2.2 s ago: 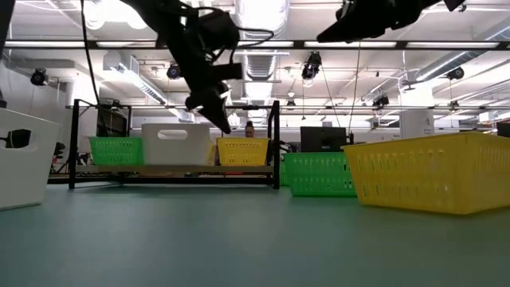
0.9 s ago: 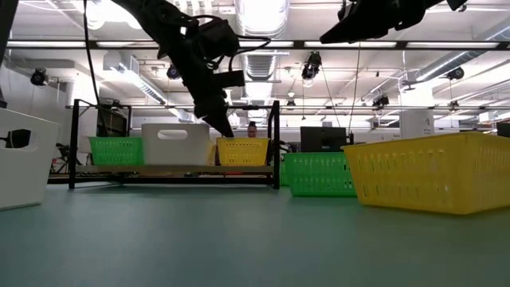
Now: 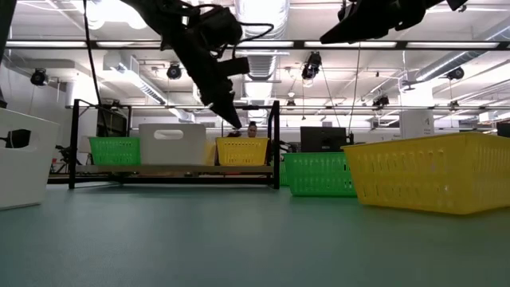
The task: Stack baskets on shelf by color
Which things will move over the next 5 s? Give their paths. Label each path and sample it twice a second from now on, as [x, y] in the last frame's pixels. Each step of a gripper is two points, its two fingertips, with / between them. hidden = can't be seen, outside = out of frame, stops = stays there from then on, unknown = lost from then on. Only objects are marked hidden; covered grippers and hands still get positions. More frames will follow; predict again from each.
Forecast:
robot's left gripper: [240, 127]/[240, 127] [254, 121]/[254, 121] [251, 135]/[252, 138] [247, 142]/[247, 143] [240, 145]/[240, 146] [242, 117]/[242, 118] [229, 143]/[229, 144] [234, 134]/[234, 135] [219, 60]/[218, 58] outside outside
robot's right gripper: [321, 39]/[321, 39] [321, 40]/[321, 40] [323, 42]/[322, 42] [323, 42]/[323, 42] [323, 42]/[323, 42] [323, 42]/[323, 42] [323, 42]/[323, 42] [323, 42]/[323, 42] [319, 35]/[319, 36] [307, 35]/[307, 35] [308, 39]/[307, 39]

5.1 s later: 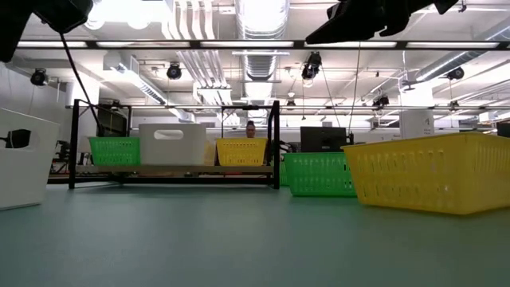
white bin with handle slots: [19, 159] [19, 159] [33, 142] [119, 84] [193, 50] [186, 82] [179, 103] [179, 108] [180, 108] [180, 110] [179, 120]
robot's left gripper: outside outside/[11, 124] outside outside [166, 1]/[166, 1] [173, 70]/[173, 70] [171, 92]/[171, 92] [171, 95]/[171, 95] [175, 95]/[175, 95] [176, 95]/[175, 95] [178, 89]/[175, 90]
robot's right gripper: [309, 39]/[306, 40] [311, 39]/[305, 40] [312, 42]/[306, 43] [312, 43]/[307, 44] [314, 46]/[309, 47] stops

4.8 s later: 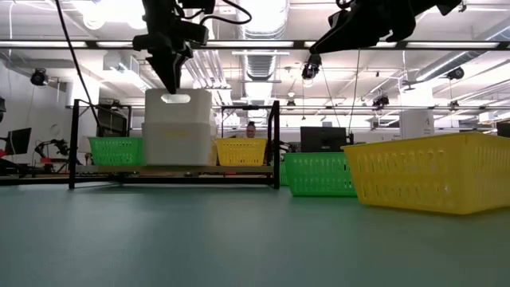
white bin with handle slots: [179, 112] [178, 132] stops
green perforated basket: [335, 174] [335, 174] [335, 174] [335, 174] [335, 174] [335, 174] [335, 174] [335, 174] [335, 174] [335, 174] [209, 174]
robot's left gripper: [177, 94]/[174, 95] [182, 79]/[180, 79] [211, 57]/[210, 56] [192, 113]/[193, 113] [191, 115]/[191, 116] [216, 64]/[216, 63] [217, 62]/[216, 61] [216, 54]/[215, 54] [194, 14]/[194, 13] [194, 19]/[194, 18] [192, 31]/[191, 29]
robot's right gripper: [316, 49]/[310, 50] [316, 49]/[310, 50] [316, 50]/[311, 51] [315, 51]/[311, 51] [315, 51]/[312, 51] [315, 50]/[312, 51] [311, 61]/[308, 63] [329, 107]/[323, 107] [391, 130]/[377, 129] [393, 165]/[389, 164] [299, 121]/[299, 121]

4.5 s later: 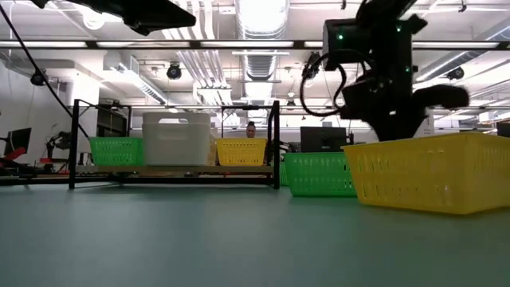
green perforated basket: [335, 174] [209, 174] [133, 174] [133, 174] [133, 174] [152, 174] [162, 103] [164, 46] [141, 65] [129, 98] [125, 118]
robot's left gripper: [194, 19]/[194, 18] [192, 31]/[191, 29] [65, 122]/[61, 120] [72, 124]/[43, 119] [98, 147]/[58, 149] [92, 159]/[84, 160] [117, 99]/[117, 99] [161, 5]/[161, 5] [142, 42]/[142, 42] [135, 89]/[135, 89] [136, 110]/[136, 110]
robot's right gripper: [393, 165]/[389, 164] [299, 121]/[299, 121] [306, 129]/[306, 129] [302, 126]/[302, 126] [307, 129]/[307, 129] [312, 135]/[312, 135] [313, 137]/[313, 137] [313, 137]/[313, 137] [300, 128]/[300, 128] [287, 116]/[287, 116] [285, 115]/[285, 115]

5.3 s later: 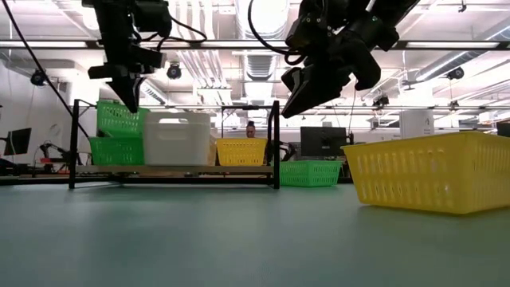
green perforated basket: [124, 120] [118, 131] [115, 143] [115, 147] stops
yellow perforated basket: [437, 172] [437, 172] [437, 172] [437, 172] [437, 172] [437, 172] [437, 172] [437, 172] [437, 172] [437, 172] [426, 172]
robot's left gripper: [135, 112]/[135, 112] [126, 121]/[126, 121] [125, 123]/[122, 124] [136, 133]/[134, 134] [134, 128]/[131, 130] [150, 83]/[149, 84] [183, 40]/[182, 38] [198, 32]/[197, 31] [198, 15]/[197, 13] [197, 14]/[196, 12] [197, 11]/[196, 9]
robot's right gripper: [284, 114]/[284, 114] [284, 114]/[284, 114] [284, 114]/[284, 114] [284, 114]/[284, 114] [286, 118]/[286, 118] [282, 114]/[282, 114] [282, 108]/[281, 108] [319, 82]/[310, 91] [355, 31]/[357, 52] [430, 104]/[432, 115] [415, 166]/[416, 167]

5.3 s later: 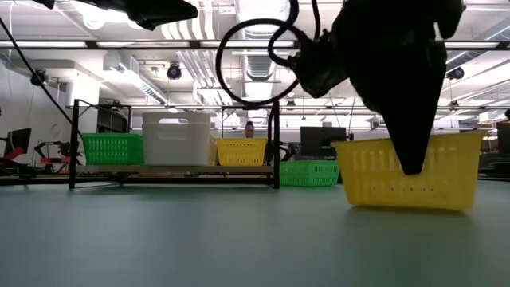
yellow perforated basket: [409, 171] [350, 105] [239, 41] [239, 68] [239, 96] [242, 109] [243, 123] [243, 142] [243, 148] stops
robot's left gripper: [196, 10]/[195, 8] outside outside outside outside outside stops
robot's right gripper: [422, 172]/[422, 172] [377, 88]/[377, 88] [251, 29]/[251, 29] [239, 74]/[239, 74] [236, 103]/[236, 103] [244, 109]/[244, 109] [244, 111]/[244, 110] [240, 107]/[240, 107] [229, 112]/[229, 112] [234, 141]/[234, 141] [231, 141]/[231, 141]

